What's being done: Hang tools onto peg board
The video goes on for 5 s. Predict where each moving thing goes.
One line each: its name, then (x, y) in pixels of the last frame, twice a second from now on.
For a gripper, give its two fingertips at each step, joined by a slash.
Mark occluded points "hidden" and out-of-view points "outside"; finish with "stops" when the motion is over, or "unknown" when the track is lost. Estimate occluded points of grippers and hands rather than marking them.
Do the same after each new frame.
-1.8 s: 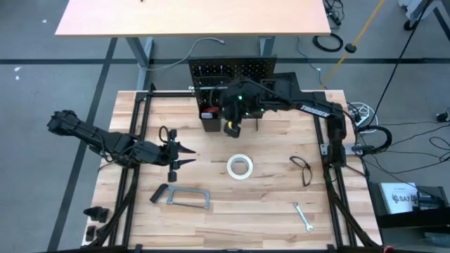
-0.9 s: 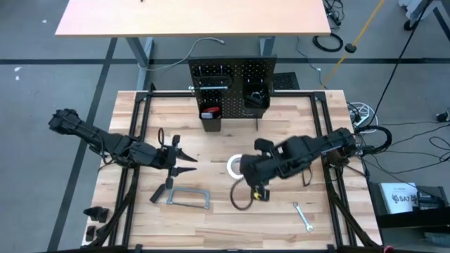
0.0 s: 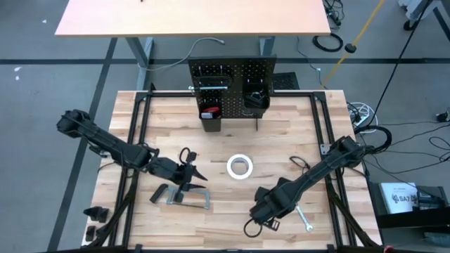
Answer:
silver wrench: (303, 217) (303, 217) (303, 217) (303, 217) (303, 217) (303, 217) (303, 214) hidden hidden hidden (248, 194)
robot's right gripper: (278, 208)/(279, 204) (287, 199)/(289, 197) (294, 205)/(298, 202) (299, 210)/(305, 206) (295, 209)/(301, 205) (297, 210)/(301, 207) (297, 209)/(297, 208) (291, 210)/(291, 210) (277, 205)/(277, 205) (264, 199)/(264, 199) (258, 191)/(258, 191)

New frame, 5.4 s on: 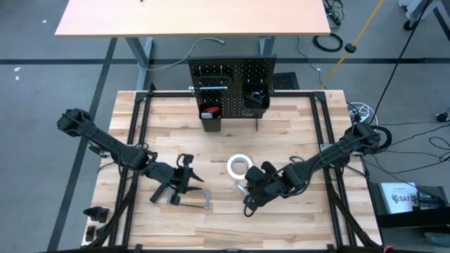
silver wrench: (247, 195) (246, 194) (245, 192) (245, 191) (245, 190) hidden (252, 188) stops
robot's left gripper: (204, 182)/(202, 189) (200, 168)/(199, 175) stops
robot's right gripper: (246, 188)/(247, 185) (241, 186)/(246, 180) (236, 188)/(241, 182) (236, 187)/(241, 182) (239, 186)/(243, 182) (247, 183)/(249, 182) (248, 180)/(248, 180) (247, 180)/(247, 180) (251, 181)/(251, 181) (248, 183)/(249, 182) (244, 184)/(250, 178)

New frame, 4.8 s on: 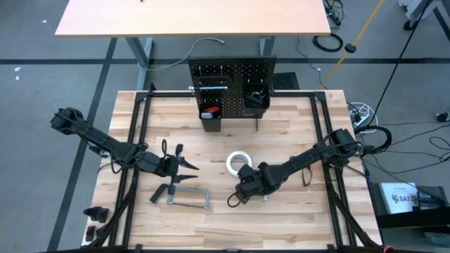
robot's left gripper: (199, 170)/(198, 177) (199, 170)/(198, 177) (199, 170)/(198, 177) (199, 170)/(198, 177) (199, 170)/(198, 177) (200, 171)/(199, 178) (222, 176)/(221, 183) (243, 180)/(242, 186) (249, 174)/(249, 176) (248, 181)/(248, 181) (242, 173)/(242, 173)
robot's right gripper: (245, 185)/(249, 180) (245, 184)/(250, 179) (248, 182)/(250, 180) (249, 180)/(249, 180) (250, 186)/(250, 186) (253, 190)/(255, 188) (265, 201)/(267, 200) stops

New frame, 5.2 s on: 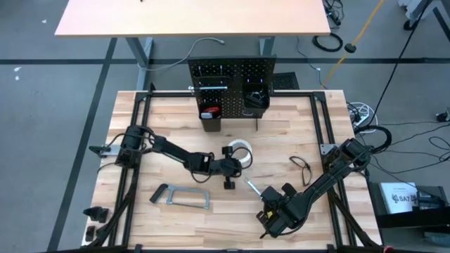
silver wrench: (256, 190) (256, 190) (256, 190) (256, 189) (256, 188) (256, 188) hidden hidden hidden hidden (255, 181)
robot's left gripper: (242, 168)/(242, 168) (246, 179)/(246, 179) (248, 180)/(248, 180) (247, 179)/(247, 179) (247, 180)/(247, 180) (247, 180)/(247, 180) (247, 180)/(247, 180) (247, 180)/(247, 180) (247, 181)/(247, 181) (248, 177)/(248, 181) (238, 167)/(238, 171)
robot's right gripper: (268, 201)/(270, 199) (268, 201)/(269, 199) (267, 202)/(268, 200) (266, 202)/(268, 200) (261, 200)/(267, 195) (256, 195)/(264, 186) (259, 197)/(265, 190) (261, 195)/(263, 192) (262, 194)/(263, 193) (263, 193)/(264, 192) (262, 190)/(263, 188)

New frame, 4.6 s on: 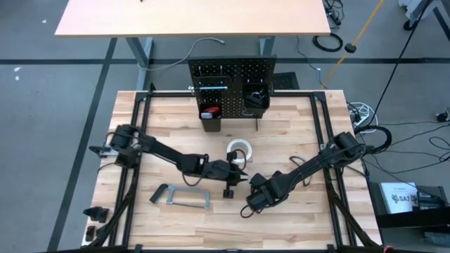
silver wrench: hidden (255, 181) (247, 171) (238, 164) (235, 160) (231, 156) (231, 156) (231, 154) (228, 146) (213, 116) (208, 103)
robot's left gripper: (247, 176)/(247, 180) (236, 165)/(236, 169) (227, 161)/(226, 165) (229, 158)/(229, 164) (230, 152)/(230, 163) (229, 141)/(230, 152) (229, 142)/(230, 151) (229, 147)/(229, 148) (226, 142)/(226, 143) (212, 112)/(212, 112) (208, 96)/(208, 97)
robot's right gripper: (264, 193)/(265, 192) (259, 187)/(260, 186) (247, 172)/(248, 171) (240, 164)/(241, 162) (238, 160)/(239, 159) (233, 158)/(234, 156) (234, 156)/(235, 155) (234, 156)/(235, 154) (235, 163)/(241, 154) (242, 161)/(248, 153) (242, 161)/(248, 153)

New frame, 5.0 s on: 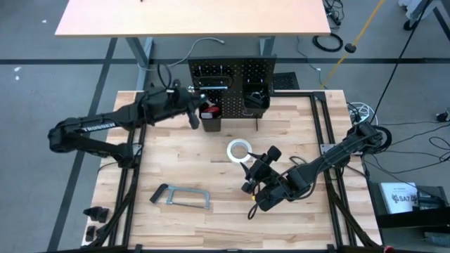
robot's left gripper: (208, 96)/(208, 97) (214, 101)/(214, 101) (214, 101)/(214, 101) (213, 100)/(214, 102) (212, 98)/(214, 103) (207, 96)/(209, 101) (207, 123)/(208, 128) (209, 159)/(208, 165) (206, 161)/(206, 166) (206, 157)/(206, 163) (205, 153)/(206, 159)
robot's right gripper: (242, 161)/(248, 153) (241, 161)/(248, 153) (241, 161)/(248, 153) (241, 161)/(248, 153) (241, 161)/(248, 153) (241, 162)/(248, 154) (241, 163)/(248, 154) (242, 164)/(248, 155) (245, 167)/(250, 158) (254, 150)/(262, 144) (259, 150)/(267, 145)

